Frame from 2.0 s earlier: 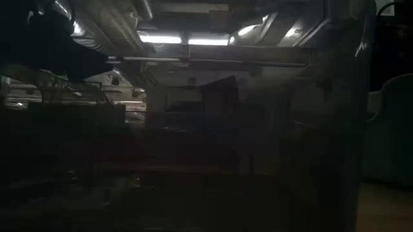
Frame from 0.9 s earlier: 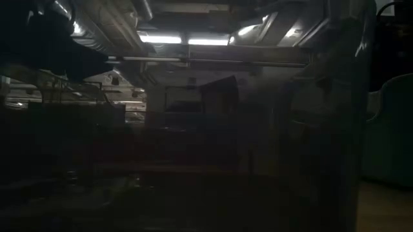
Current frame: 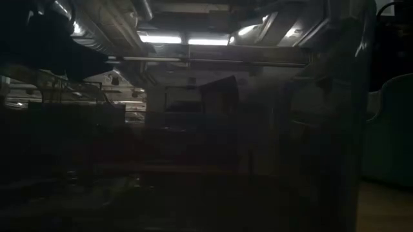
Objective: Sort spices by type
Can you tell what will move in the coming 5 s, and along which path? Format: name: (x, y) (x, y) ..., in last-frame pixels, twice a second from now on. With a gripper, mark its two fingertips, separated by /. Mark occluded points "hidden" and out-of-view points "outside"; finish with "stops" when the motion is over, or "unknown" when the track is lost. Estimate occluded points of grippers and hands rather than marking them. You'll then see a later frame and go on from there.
robot's left gripper: (112, 68)/(107, 60) (112, 64)/(108, 55) (112, 63)/(108, 53) (112, 64)/(109, 50) (112, 64)/(109, 51) (119, 47)/(116, 34) (146, 50)/(145, 39) (174, 74)/(173, 66) (191, 107)/(189, 103) (208, 122)/(202, 118) (218, 130)/(211, 127)

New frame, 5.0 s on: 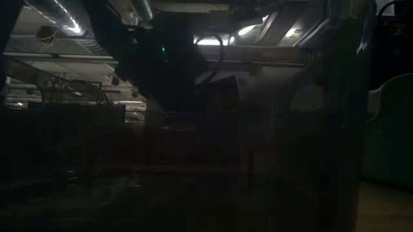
dark rectangular spice container: (220, 104) (222, 105) (223, 105) (222, 104) (206, 101) (191, 98) (179, 102) (173, 115) (166, 128) (172, 133) (177, 138)
robot's left gripper: (218, 130)/(211, 127) (223, 132)/(218, 131) (220, 132)/(220, 131) (220, 125)/(220, 124) (218, 71)/(218, 70) (192, 80)/(192, 80) (178, 107)/(178, 107) (179, 131)/(180, 131) (178, 133)/(180, 131) (176, 134)/(178, 133) (176, 121)/(178, 119)
robot's right gripper: (328, 72)/(318, 82) (328, 72)/(318, 81) (328, 72)/(318, 81) (328, 72)/(318, 81) (328, 72)/(318, 81) (328, 72)/(318, 81) (328, 72)/(318, 81) (328, 72)/(318, 81) (327, 72)/(318, 81) (321, 65)/(316, 76) (321, 64)/(316, 76)

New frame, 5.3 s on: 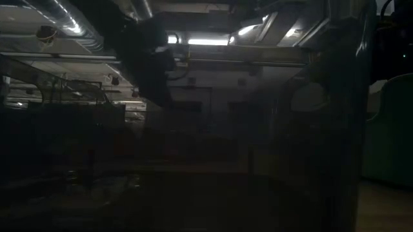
robot's left gripper: (168, 108)/(171, 106) (143, 92)/(146, 91) (119, 95)/(123, 96) (112, 95)/(117, 97) (109, 96)/(115, 97) (102, 99)/(109, 101) (87, 108)/(99, 111) (84, 108)/(96, 111) (76, 116)/(90, 119) (86, 123)/(100, 125) (89, 123)/(99, 125)

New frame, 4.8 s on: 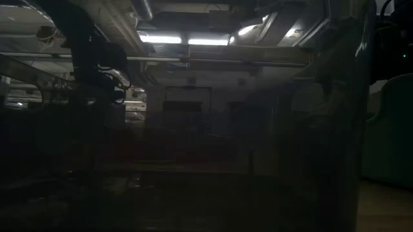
robot's left gripper: (88, 123)/(101, 125) (90, 123)/(100, 124) (119, 96)/(129, 94) (173, 62)/(180, 54) (210, 63)/(217, 54) (232, 95)/(239, 89) (229, 115)/(236, 114) (224, 120)/(230, 120) (225, 119)/(232, 118) (223, 118)/(231, 117) (225, 104)/(232, 103)

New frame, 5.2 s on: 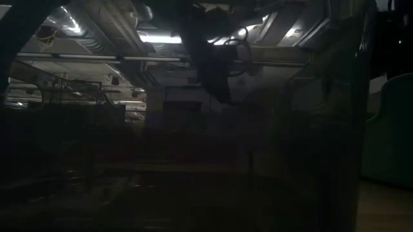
robot's left gripper: (222, 99)/(228, 99) (208, 76)/(214, 74) (199, 62)/(205, 59) (174, 56)/(178, 50) (156, 58)/(159, 52) stops
robot's right gripper: (318, 49)/(317, 63) (318, 50)/(325, 62) (319, 47)/(328, 58) (321, 55)/(332, 65) (317, 71)/(332, 77) (319, 97)/(336, 101) (321, 113)/(339, 115) (321, 119)/(338, 120) (326, 125)/(344, 125) (330, 135)/(347, 134) (323, 133)/(338, 133)

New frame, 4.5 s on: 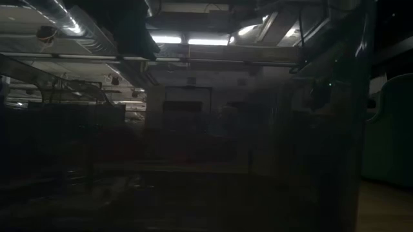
tall cylindrical spice bottle: hidden hidden hidden (294, 100) (266, 46) (247, 19) (241, 22) (244, 33) (245, 44) (247, 60) (263, 76)
clear plastic bin: (181, 122) (181, 122) (181, 122) (181, 122) (181, 122) (181, 122) (181, 122) (181, 122) (181, 122) (182, 122) (191, 122)
robot's left gripper: (156, 59)/(159, 52) (156, 59)/(159, 52) (156, 59)/(159, 52) (156, 59)/(159, 52) (156, 59)/(159, 52) (158, 55)/(160, 48) (159, 51)/(159, 42) stops
robot's right gripper: (330, 135)/(347, 134) (323, 133)/(338, 133) (295, 121)/(307, 126) (280, 93)/(290, 101) (256, 36)/(262, 49) outside/(248, 10) outside/(238, 19) outside/(242, 33) (258, 11)/(232, 42) (260, 39)/(231, 59) (276, 62)/(244, 76)

